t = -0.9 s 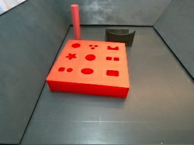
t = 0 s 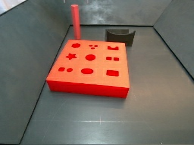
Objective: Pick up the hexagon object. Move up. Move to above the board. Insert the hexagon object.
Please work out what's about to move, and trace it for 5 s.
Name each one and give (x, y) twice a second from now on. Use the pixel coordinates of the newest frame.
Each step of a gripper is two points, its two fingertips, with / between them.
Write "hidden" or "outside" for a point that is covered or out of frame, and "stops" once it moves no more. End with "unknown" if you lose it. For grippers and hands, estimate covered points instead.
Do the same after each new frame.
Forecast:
red hexagonal peg: (76, 22) (76, 22) (76, 22) (76, 21) (75, 21) (74, 12) (73, 2) (72, 1) hidden hidden hidden
gripper: (87, 4)/(67, 3) (85, 12)/(67, 11) (81, 15)/(73, 15) (81, 15)/(73, 14) (80, 15)/(71, 14) (79, 3)/(70, 3) outside outside outside outside outside

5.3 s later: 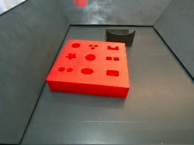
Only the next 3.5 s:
red hexagonal peg: (80, 1) (81, 3) (81, 5) (83, 7) (78, 15) (75, 23) (74, 27) (72, 30)
gripper: outside outside outside outside (82, 1)/(70, 1) (81, 14)/(70, 15) (77, 16)/(66, 16) (80, 24)/(69, 24)

